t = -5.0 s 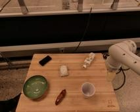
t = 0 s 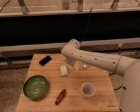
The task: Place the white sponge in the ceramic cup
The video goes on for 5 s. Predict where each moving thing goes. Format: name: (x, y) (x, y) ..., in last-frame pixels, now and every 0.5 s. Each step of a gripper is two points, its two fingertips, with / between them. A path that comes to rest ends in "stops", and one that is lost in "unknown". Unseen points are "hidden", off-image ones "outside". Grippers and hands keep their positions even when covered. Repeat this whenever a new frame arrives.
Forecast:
robot's right gripper: (76, 70)/(64, 63) (74, 73)/(61, 66) (73, 75)/(61, 69) (73, 76)/(60, 71) (73, 76)/(60, 71) stops

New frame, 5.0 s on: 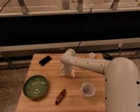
white sponge: (64, 71) (65, 70) (66, 70) (66, 70) (67, 70) (68, 69) (69, 69) (69, 69) (70, 69) (71, 68) (72, 68)
robot's right gripper: (73, 77)/(61, 72) (73, 77)/(61, 72) (73, 77)/(61, 72) (73, 77)/(62, 72) (68, 76)/(64, 74) (67, 75)/(66, 75) (67, 73)/(66, 73) (68, 72)/(67, 71) (70, 71)/(69, 71) (72, 72)/(71, 71) (73, 73)/(72, 73)

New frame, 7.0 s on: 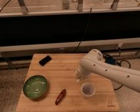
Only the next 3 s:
white sponge: (79, 76) (83, 75) (85, 78) (87, 82) (88, 85) (89, 87) (89, 88)
robot's right gripper: (80, 79)/(79, 79) (85, 78)/(84, 78) (89, 81)/(88, 80) (91, 87)/(88, 85) (96, 93)/(84, 84) (97, 93)/(83, 83) (96, 92)/(84, 83)

